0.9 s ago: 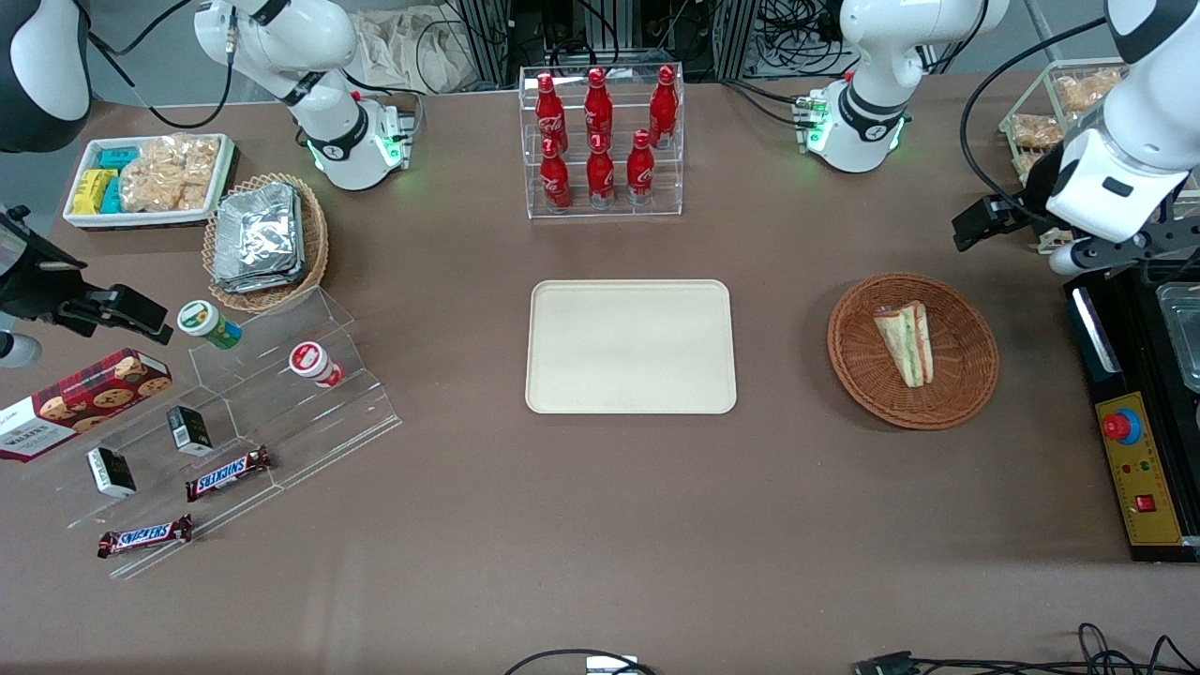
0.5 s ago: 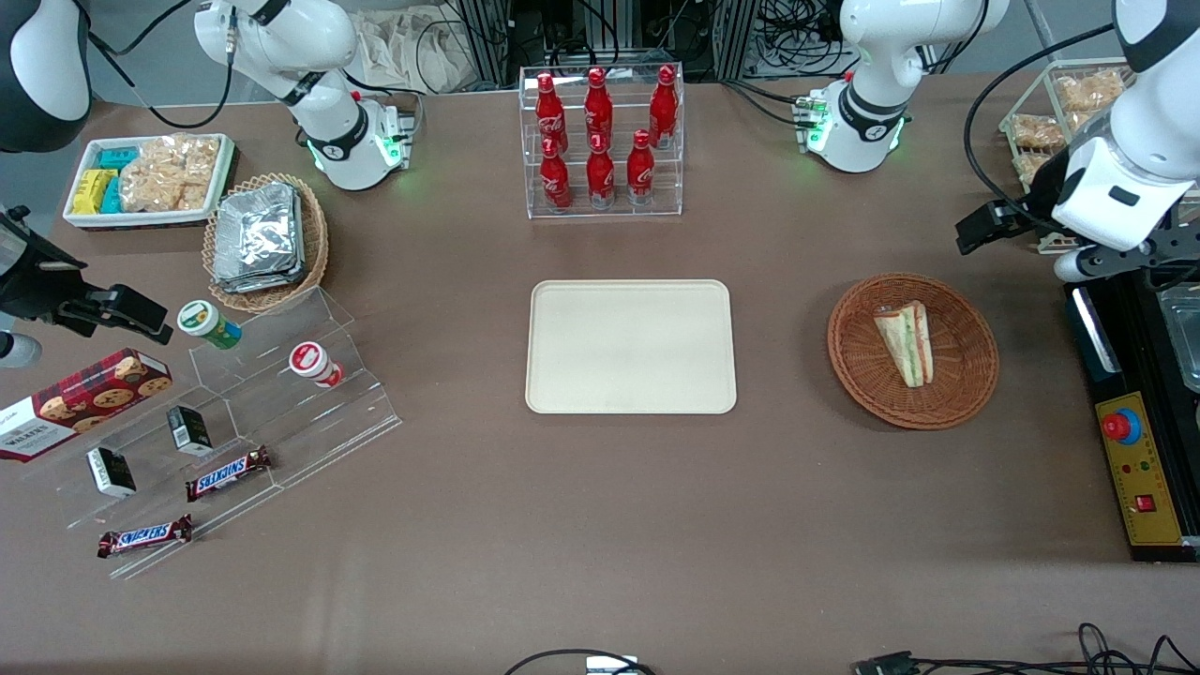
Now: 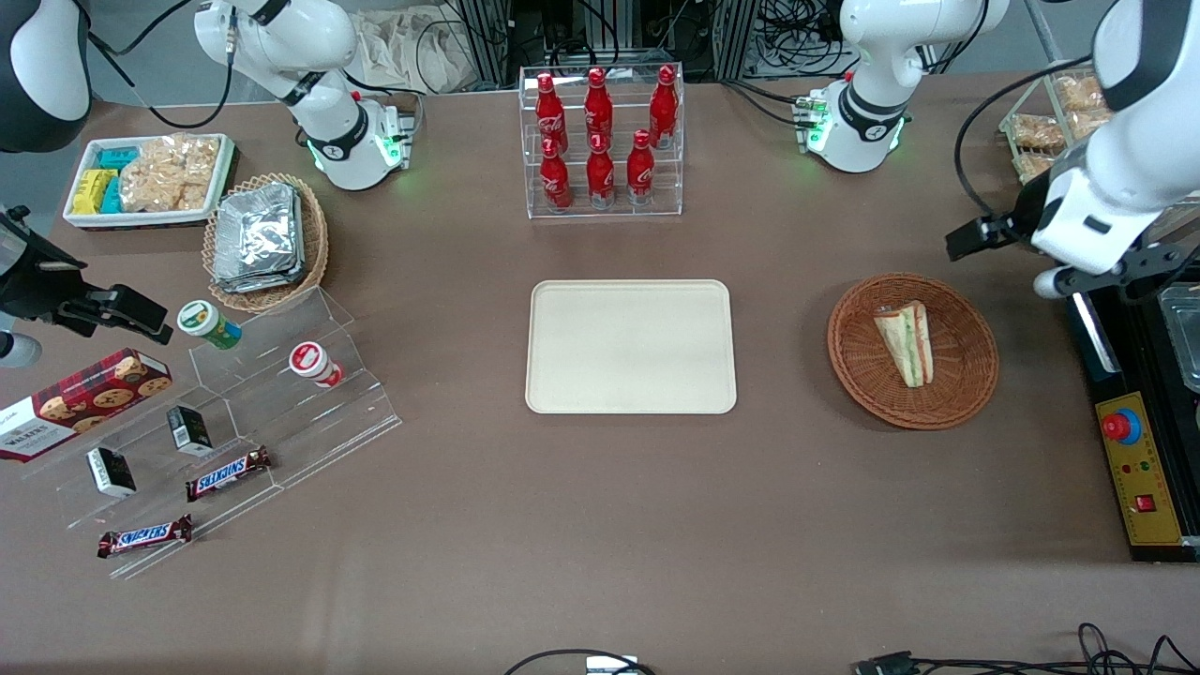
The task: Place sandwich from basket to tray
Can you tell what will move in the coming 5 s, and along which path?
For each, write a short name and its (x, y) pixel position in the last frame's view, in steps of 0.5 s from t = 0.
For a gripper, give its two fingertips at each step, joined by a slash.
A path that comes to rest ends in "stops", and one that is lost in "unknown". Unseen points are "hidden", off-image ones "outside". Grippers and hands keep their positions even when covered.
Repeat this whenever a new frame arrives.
wrapped triangular sandwich: (906, 343) (906, 343) (906, 343) (906, 343) (906, 343) (916, 339) (928, 329) (936, 304) (916, 292) (766, 353) (692, 360)
gripper: (955, 252)/(1022, 235) (928, 279)/(986, 261) (927, 288)/(982, 273) (914, 306)/(964, 291) (884, 327)/(930, 314) (890, 327)/(918, 319) (926, 299)/(942, 295) (987, 220)/(1007, 216) (900, 260)/(920, 257) (743, 323)/(756, 318) (676, 327)/(685, 326)

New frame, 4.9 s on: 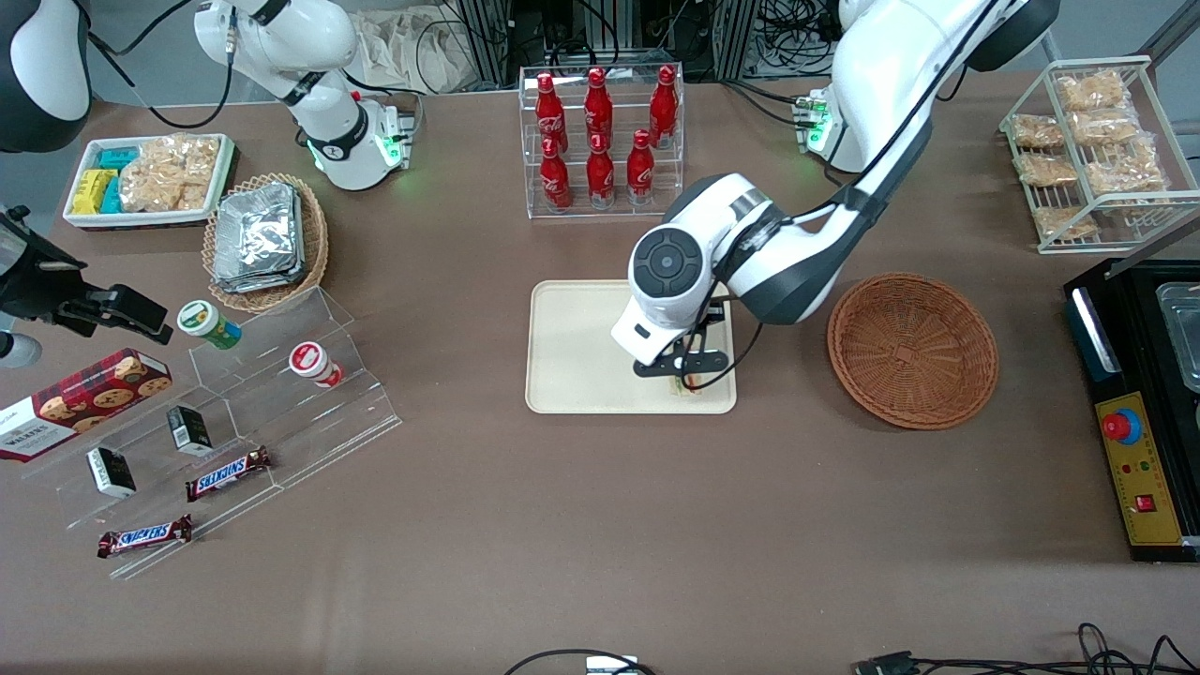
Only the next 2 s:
gripper: (677, 327)/(686, 326) (687, 330)/(696, 330) (686, 328)/(694, 328) (692, 332)/(702, 332) (684, 337)/(727, 332)

